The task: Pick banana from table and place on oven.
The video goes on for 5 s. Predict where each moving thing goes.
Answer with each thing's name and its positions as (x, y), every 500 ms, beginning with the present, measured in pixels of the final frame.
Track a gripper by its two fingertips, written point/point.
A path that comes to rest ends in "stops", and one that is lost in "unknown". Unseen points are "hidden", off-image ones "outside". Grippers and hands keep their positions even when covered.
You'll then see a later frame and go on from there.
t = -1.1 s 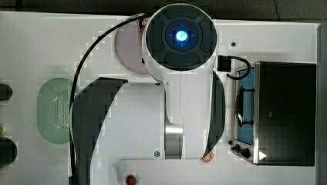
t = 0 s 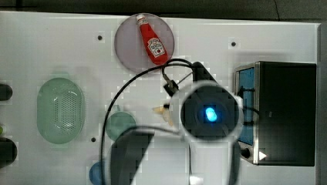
peeled yellow banana: (167, 112) (167, 112) (167, 112) (166, 112) (167, 110) (172, 108) (180, 110) (234, 108) (273, 108) hidden (275, 111)
gripper: (195, 119)/(174, 93) (183, 117)/(168, 98) (180, 113)/(166, 96) (178, 119)/(166, 106) (174, 110)/(169, 104) (177, 112)/(171, 104) (193, 115)/(183, 103) (248, 115)/(239, 102) (302, 127)/(294, 118) (305, 129)/(289, 117) (311, 124)/(285, 107)

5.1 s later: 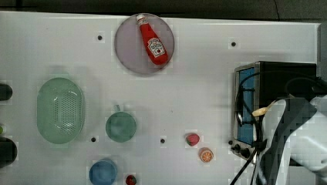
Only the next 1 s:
gripper: (307, 126)/(281, 109) (267, 114)/(239, 90) (184, 109)/(156, 84)

